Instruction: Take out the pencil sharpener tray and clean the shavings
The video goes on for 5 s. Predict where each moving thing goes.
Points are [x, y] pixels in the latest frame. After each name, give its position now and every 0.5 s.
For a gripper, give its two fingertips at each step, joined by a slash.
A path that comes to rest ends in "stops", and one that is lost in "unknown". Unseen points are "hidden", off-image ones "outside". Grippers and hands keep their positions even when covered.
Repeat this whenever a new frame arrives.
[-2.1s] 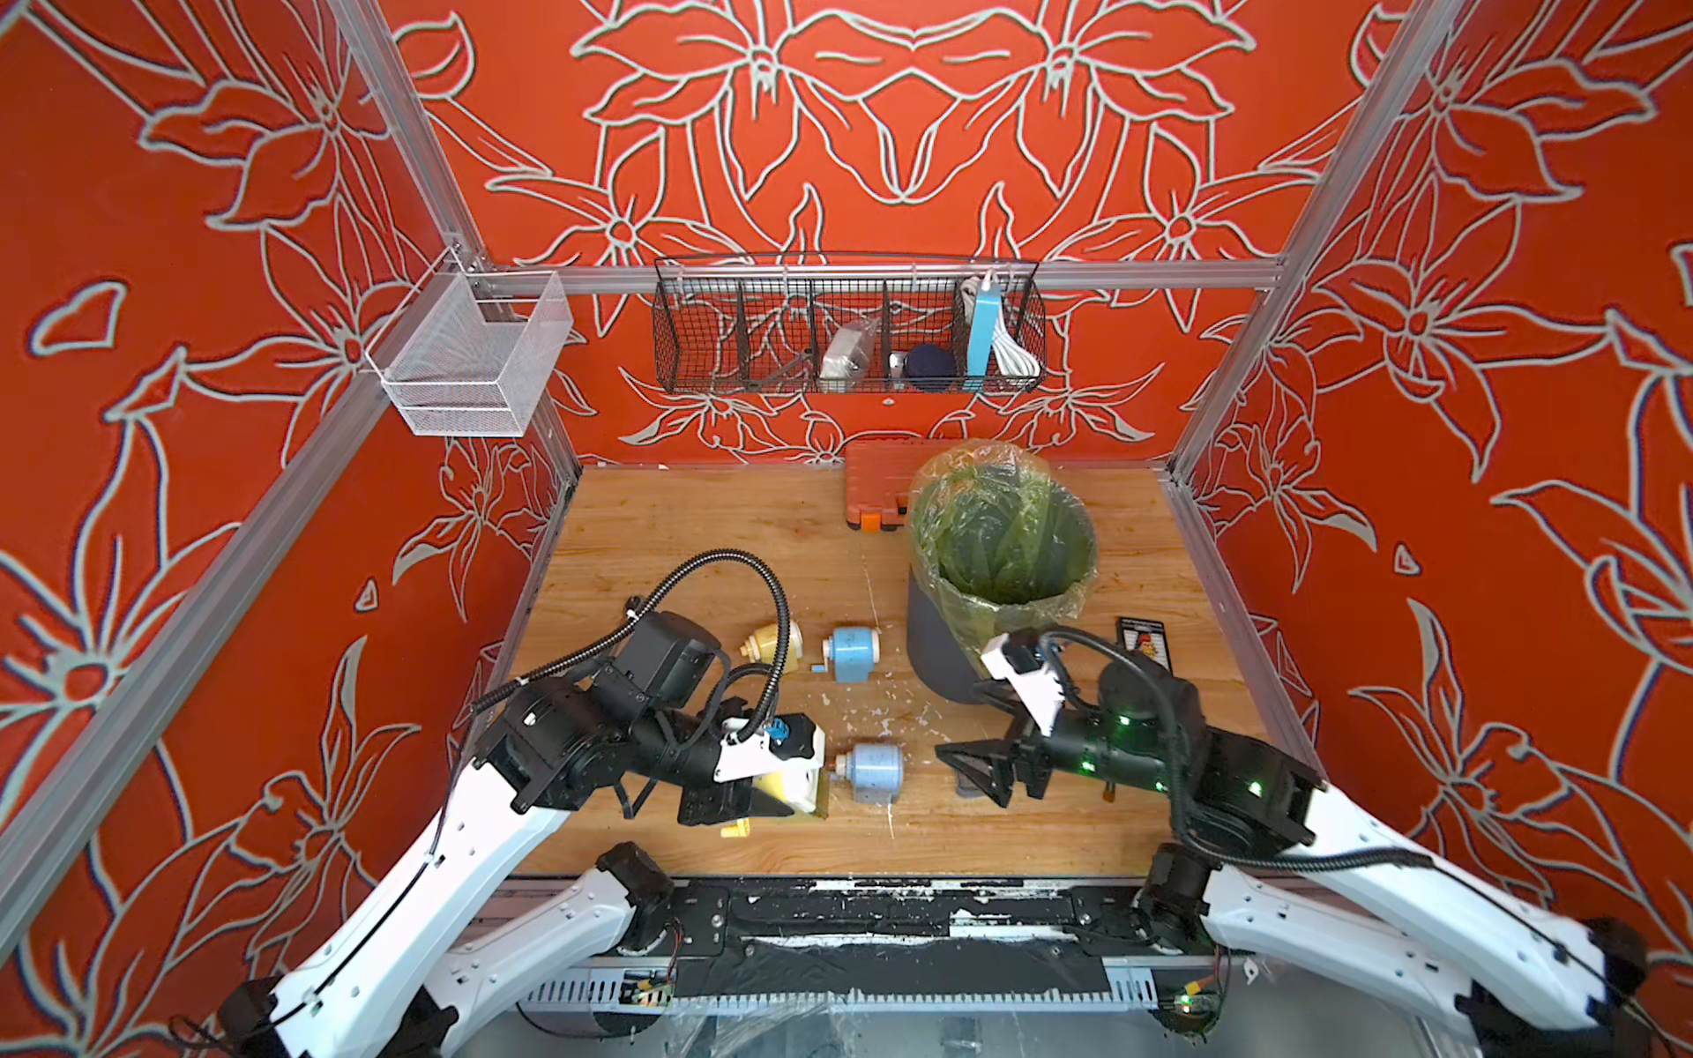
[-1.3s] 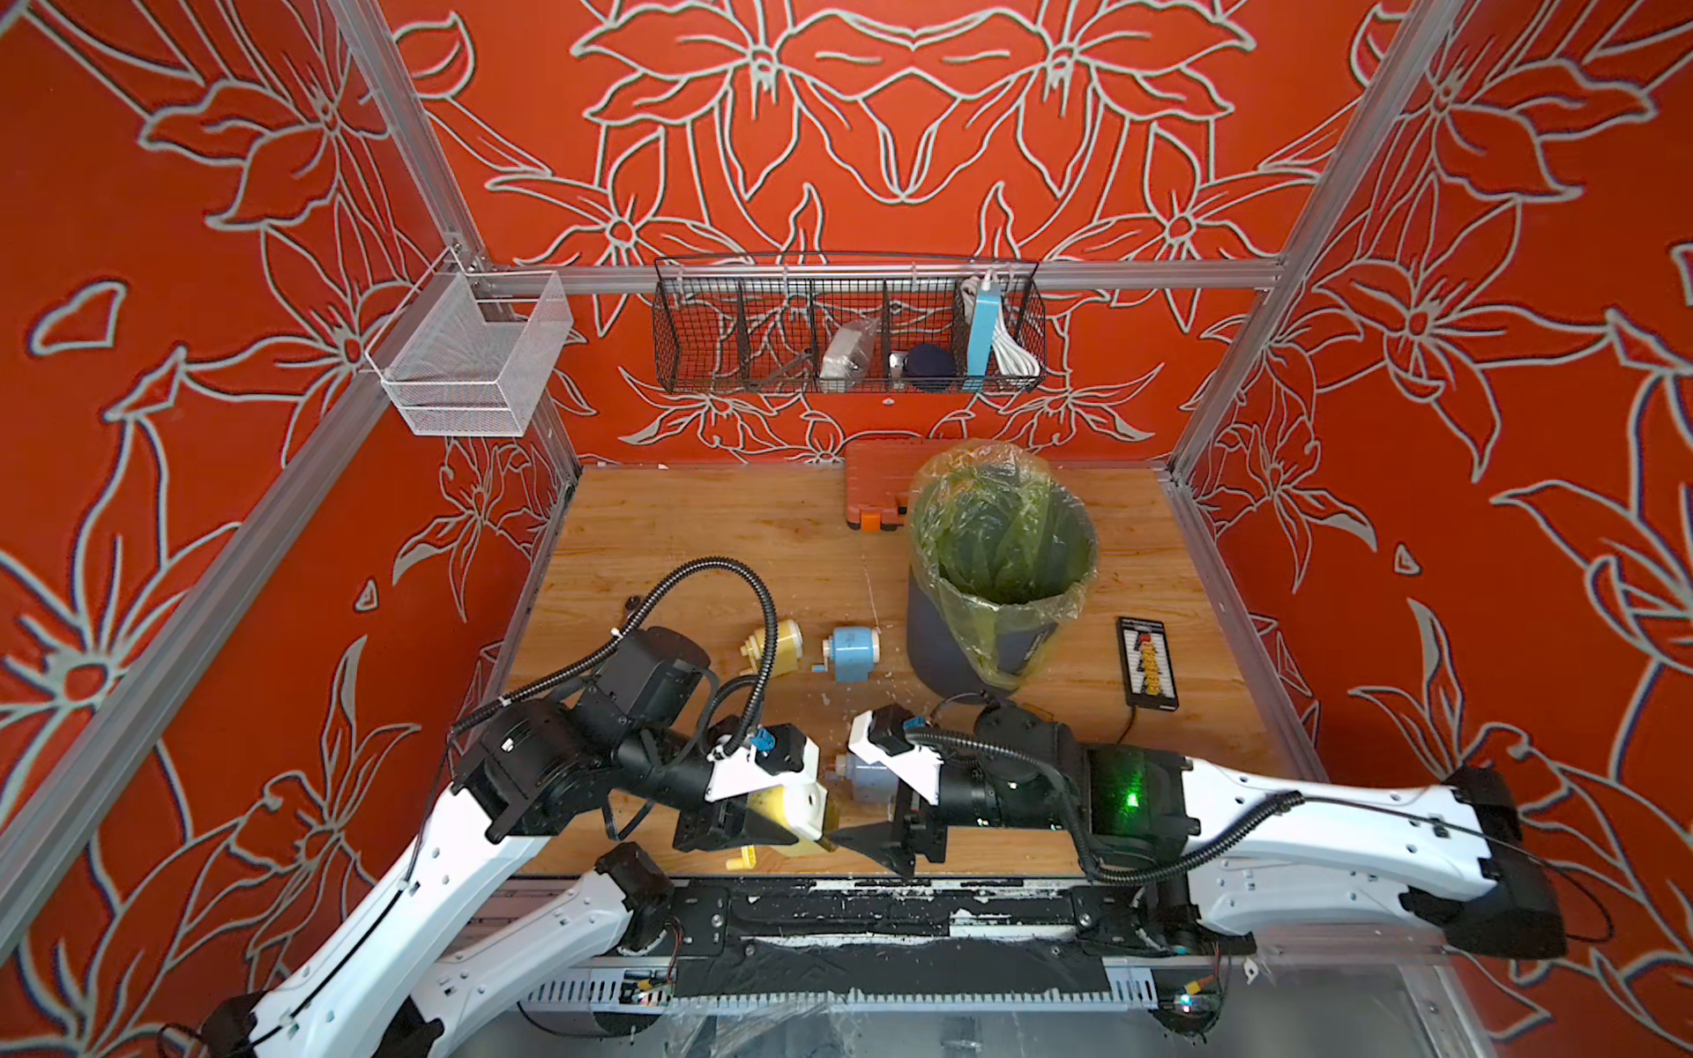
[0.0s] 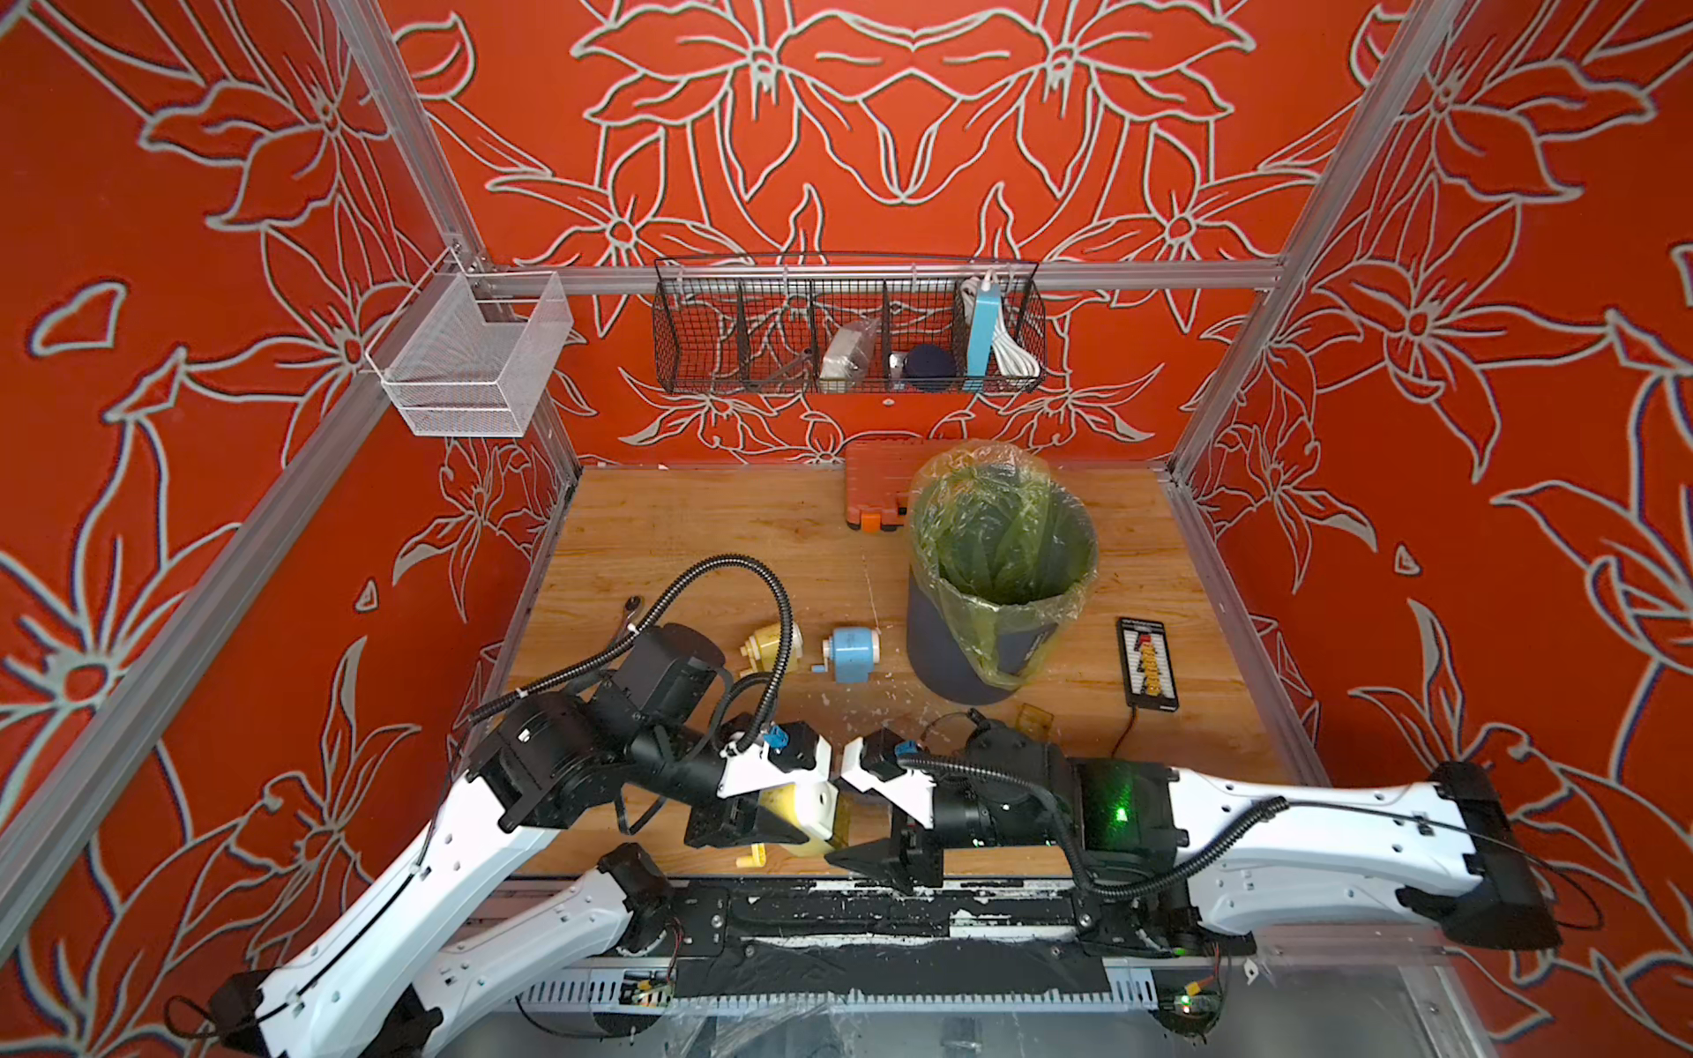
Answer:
yellow pencil sharpener: [794, 807] [796, 809] [796, 812] [807, 816] [806, 820] [801, 823] [801, 823] [804, 823] [804, 837] [789, 843] [780, 846]
clear yellow sharpener tray: [823, 812] [825, 815] [828, 817] [846, 822] [854, 824] [854, 825] [854, 825] [862, 823] [887, 798] [941, 697] [992, 538]
robot's left gripper: [811, 787]/[805, 835] [812, 789]/[806, 837] [812, 793]/[806, 840] [825, 796]/[818, 844] [823, 800]/[816, 848] [819, 805]/[812, 853] [820, 804]/[813, 852] [821, 805]/[815, 853] [820, 816]/[814, 863] [806, 822]/[800, 868] [794, 824]/[788, 870]
robot's right gripper: [827, 862]/[836, 792] [830, 848]/[838, 797] [832, 849]/[838, 800] [849, 849]/[855, 800] [864, 850]/[870, 801] [854, 864]/[864, 788] [844, 860]/[853, 792] [848, 855]/[853, 806] [887, 827]/[896, 779] [933, 726]/[957, 690] [1010, 512]/[1039, 517]

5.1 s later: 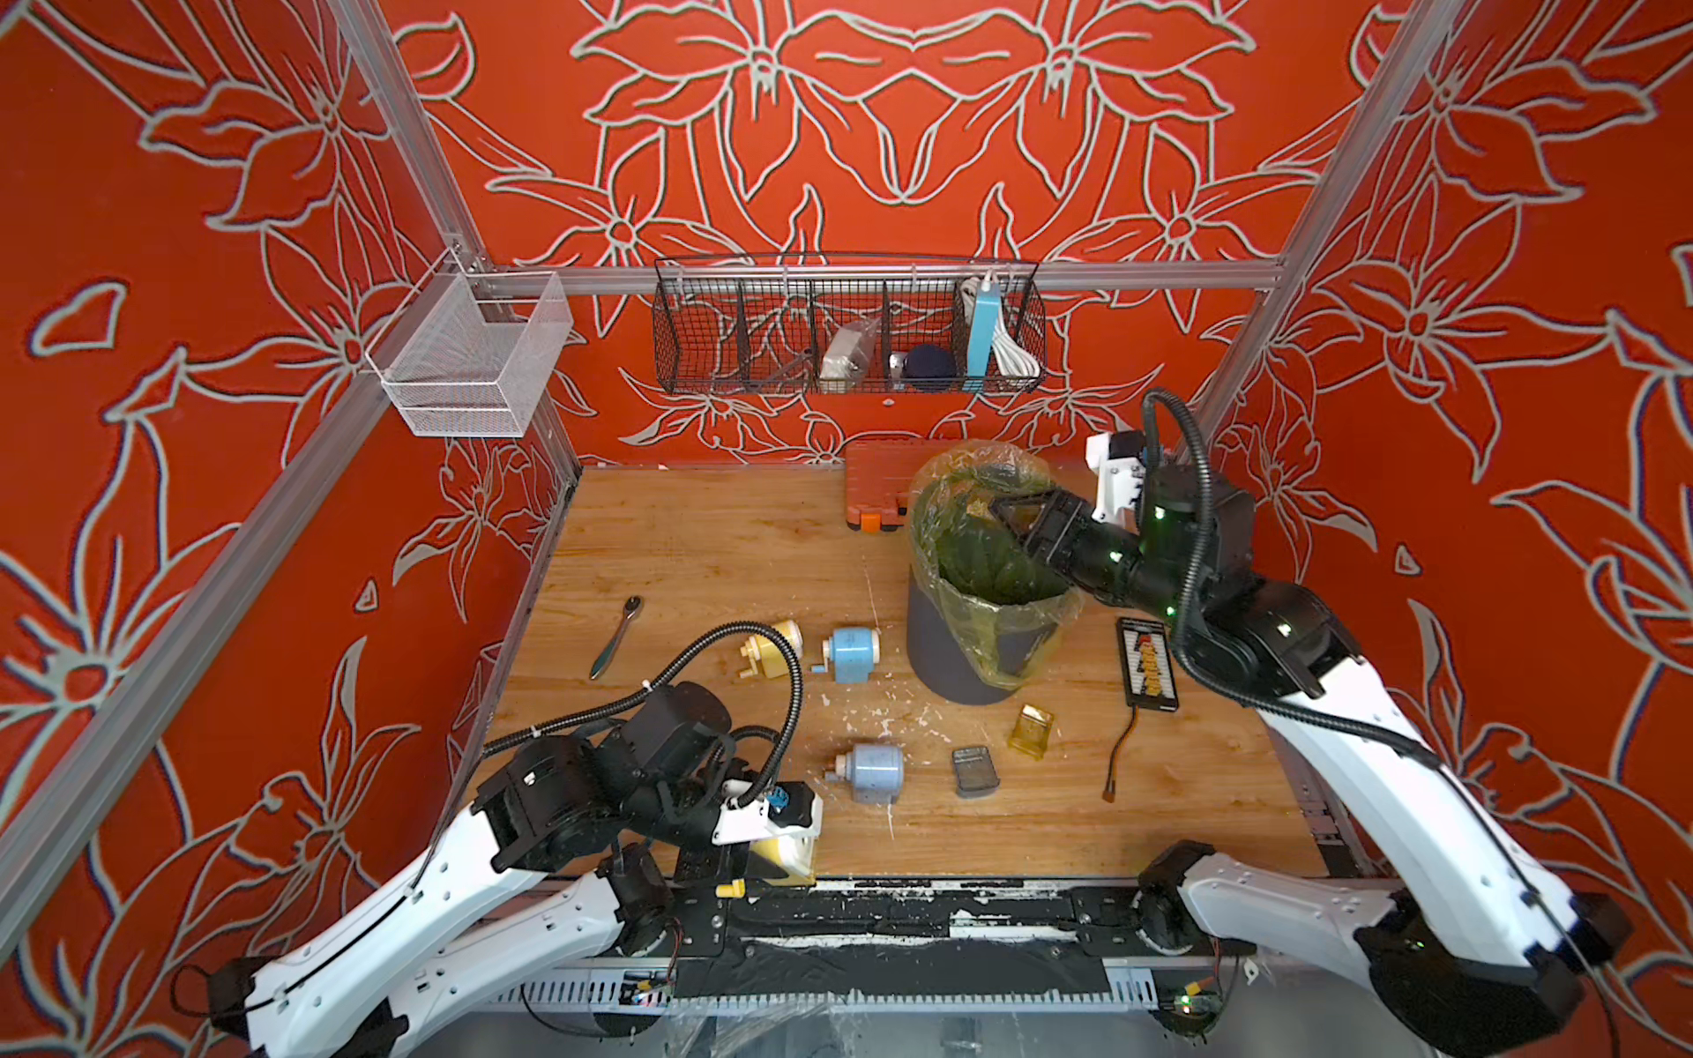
yellow pencil sharpener: [778, 846] [773, 850] [768, 854] [774, 850] [779, 845] [777, 844] [776, 825] [778, 783] [776, 769] stops
clear yellow sharpener tray: [1005, 495] [1009, 500] [1013, 505] [1028, 504] [1017, 505] [1051, 522] [1107, 608] [1116, 732] [1098, 735] [1079, 726] [1074, 722]
robot's left gripper: [791, 824]/[785, 871] [781, 830]/[773, 879] [782, 833]/[773, 881] [786, 833]/[777, 880] [792, 827]/[782, 873] [792, 822]/[781, 867] [786, 807]/[776, 851] [793, 770]/[789, 808] [791, 757]/[790, 791] [787, 748]/[788, 781] [774, 744]/[776, 776]
robot's right gripper: [995, 505]/[1017, 522] [1020, 472]/[1012, 511] [1018, 491]/[1006, 530] [1033, 491]/[1018, 530] [1031, 481]/[1016, 519] [1052, 480]/[1038, 516] [1144, 592]/[1148, 608] [1119, 731]/[1145, 755] [1095, 726]/[1128, 742] [1075, 718]/[1108, 732] [1052, 718]/[1099, 737]

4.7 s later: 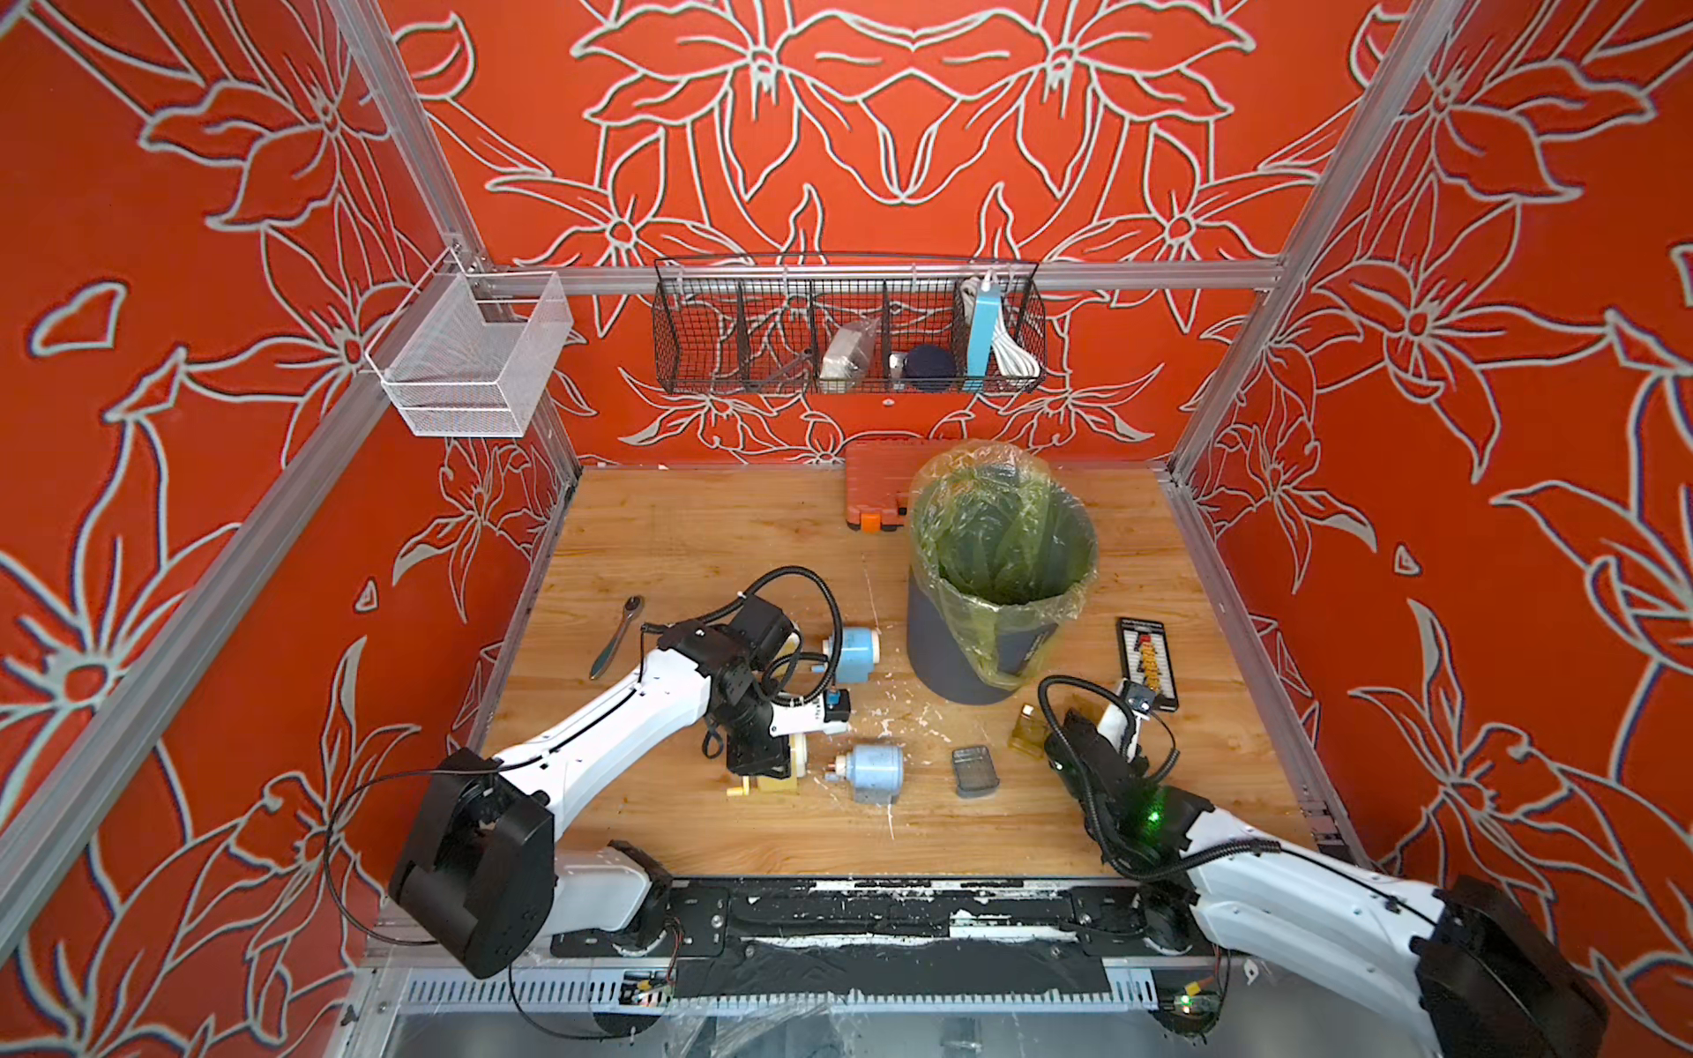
robot's left gripper: [783, 741]/[785, 774] [774, 743]/[776, 776] [770, 738]/[774, 793] [782, 712]/[787, 774] [862, 731]/[853, 797] [886, 740]/[881, 813] [883, 759]/[882, 798] [873, 760]/[871, 803] [880, 764]/[873, 812] [887, 771]/[879, 821] [892, 773]/[884, 823]
robot's right gripper: [1071, 714]/[1103, 728] [1051, 710]/[1103, 734] [1068, 696]/[1128, 723] [1059, 689]/[1122, 706] [1054, 701]/[1115, 710] [1063, 711]/[1124, 719] [1067, 716]/[1127, 724] [1029, 723]/[1082, 709] [943, 806]/[964, 738] [905, 837]/[925, 763] [893, 834]/[910, 770]

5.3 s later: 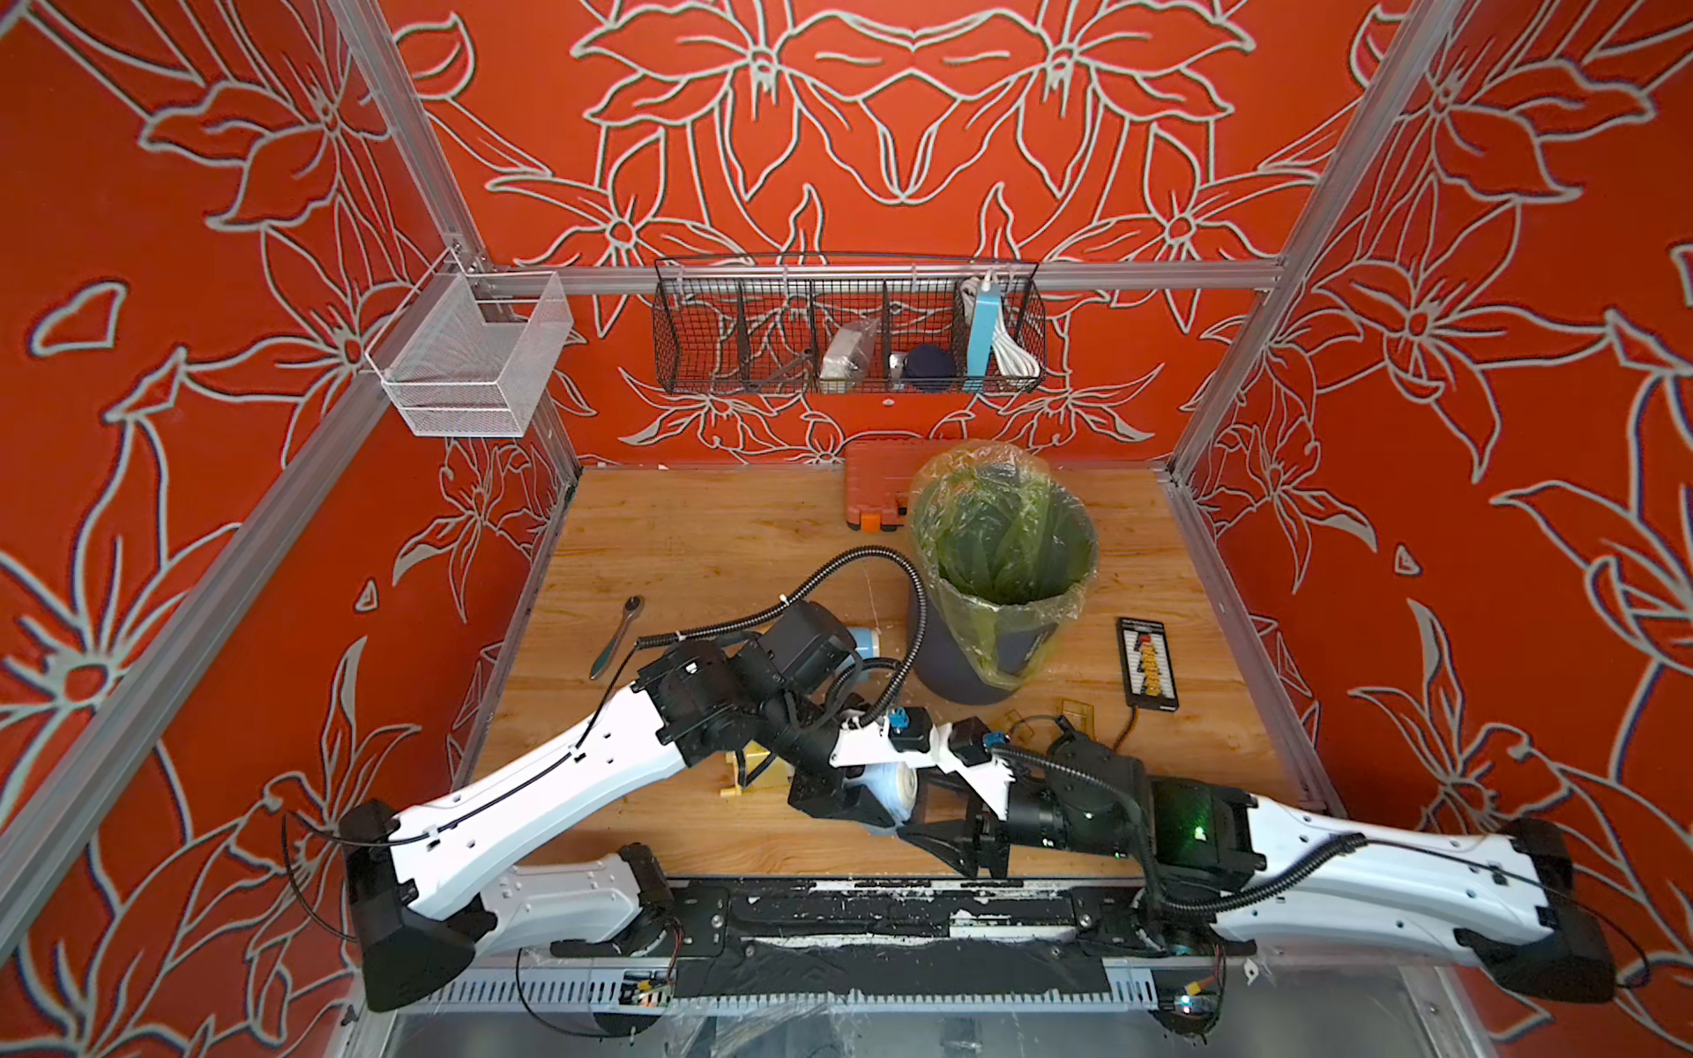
clear grey sharpener tray: [902, 791] [905, 793] [907, 796] [921, 805] [941, 799] [997, 753] [1090, 685] [1081, 670] [1068, 664] stops
robot's right gripper: [899, 829]/[912, 773] [902, 831]/[913, 779] [906, 832]/[916, 780] [920, 840]/[928, 788] [959, 828]/[967, 776] [995, 762]/[1027, 734] [1089, 678]/[1135, 687] [1078, 654]/[1114, 672] [1058, 642]/[1095, 654] [1042, 648]/[1083, 660] [1059, 625]/[1110, 641]

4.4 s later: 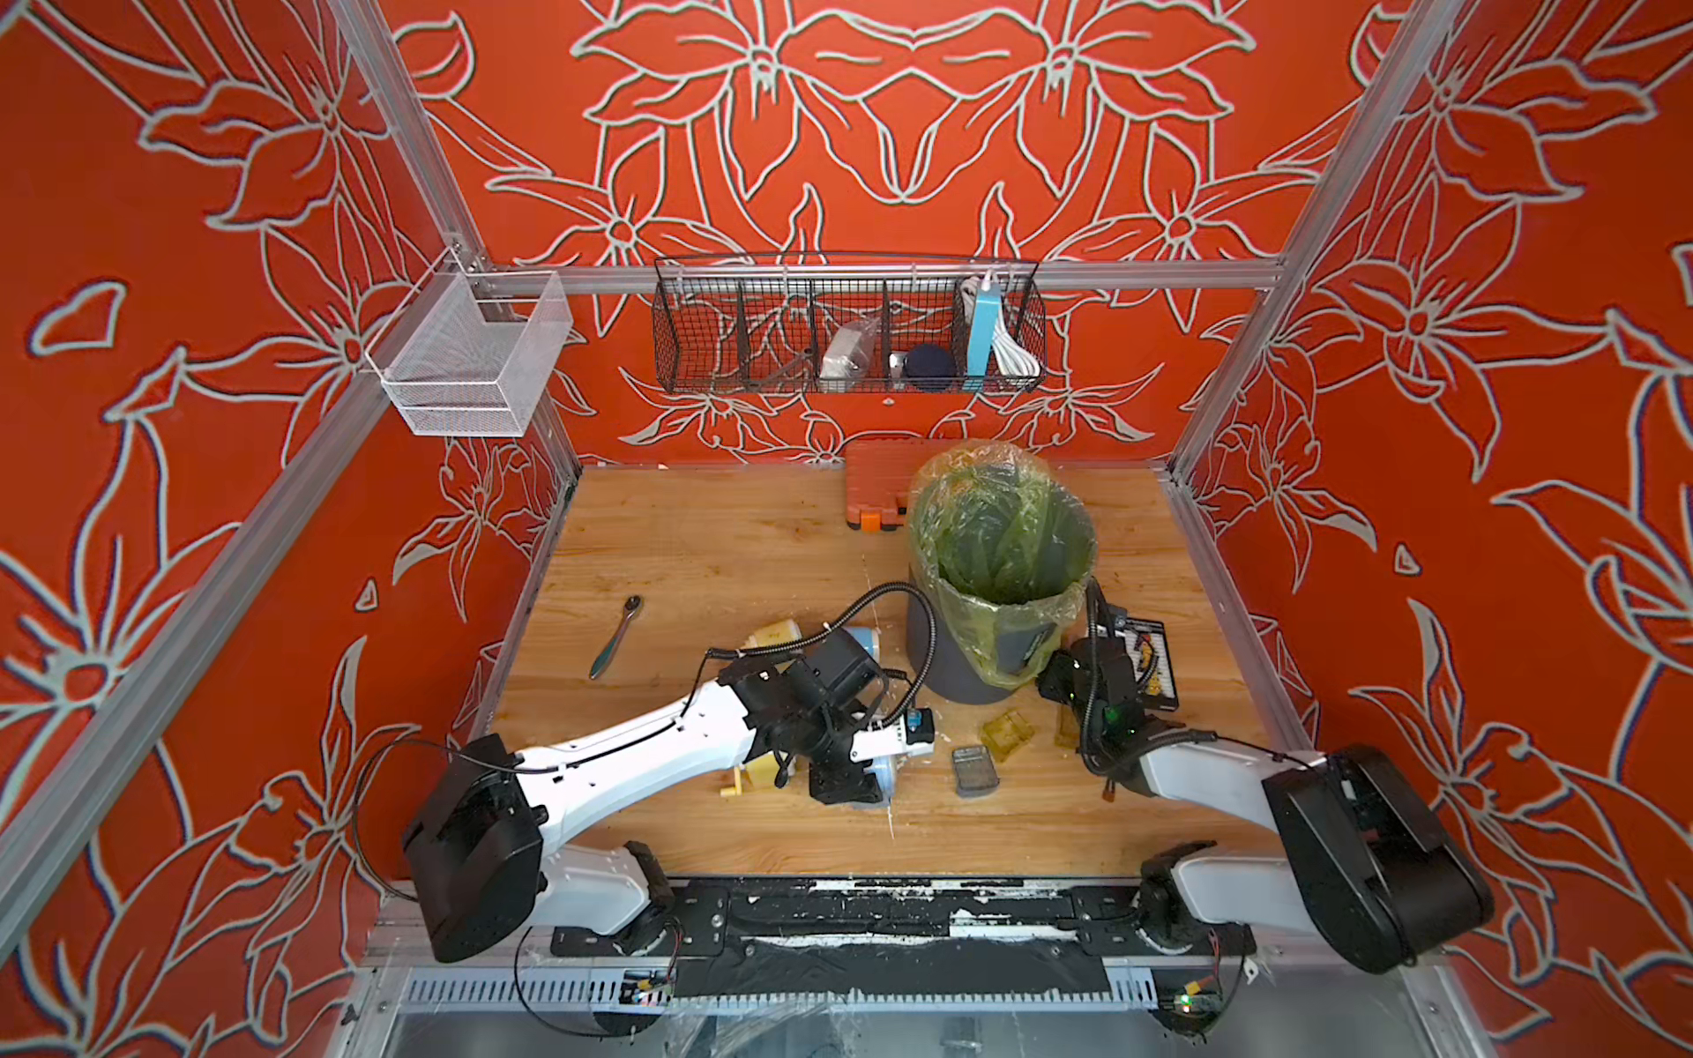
robot's left gripper: [873, 754]/[876, 796] [870, 752]/[874, 793] [872, 750]/[877, 790] [865, 753]/[870, 798] [850, 705]/[864, 782] [692, 606]/[758, 631] [611, 618]/[678, 603] [613, 611]/[678, 599] [627, 610]/[693, 604] [656, 638]/[717, 635] [662, 630]/[722, 628]
robot's right gripper: [1046, 647]/[1083, 658] [1051, 636]/[1101, 651] [1120, 628]/[1173, 650] [1143, 639]/[1200, 658] [1154, 649]/[1214, 667] [1141, 626]/[1222, 649] [1172, 613]/[1245, 643] [1117, 628]/[1185, 643] [1100, 615]/[1168, 624] stops

